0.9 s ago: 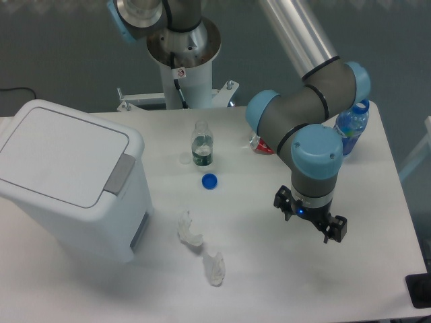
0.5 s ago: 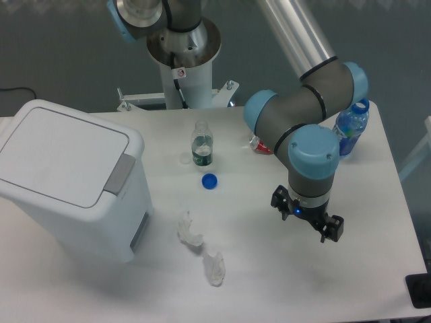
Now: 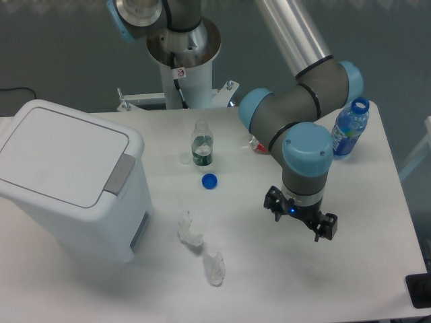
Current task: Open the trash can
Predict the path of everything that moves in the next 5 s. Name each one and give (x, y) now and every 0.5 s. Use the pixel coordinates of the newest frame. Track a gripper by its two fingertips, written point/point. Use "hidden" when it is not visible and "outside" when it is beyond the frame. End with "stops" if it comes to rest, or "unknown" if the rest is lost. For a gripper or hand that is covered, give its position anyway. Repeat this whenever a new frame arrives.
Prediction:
white trash can lid: (61, 156) (61, 156) (61, 156) (61, 156) (61, 156) (61, 156) (61, 156) (61, 156) (61, 156) (36, 133) (16, 116)
gripper: (319, 237)/(284, 218) (307, 232)/(269, 218) (286, 235)/(259, 229) (235, 233)/(235, 233) (184, 215)/(184, 215) (143, 177)/(143, 177) (127, 175)/(127, 175) (129, 178)/(129, 178) (130, 178)/(130, 178) (131, 180)/(131, 180) (137, 180)/(126, 177)

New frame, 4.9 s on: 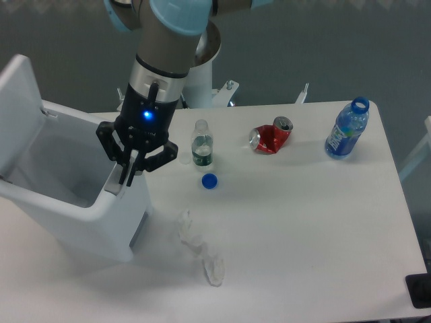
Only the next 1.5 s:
gripper: (131, 179)/(130, 179) (185, 182)/(137, 168) (260, 198)/(216, 187) (319, 219)/(282, 200)

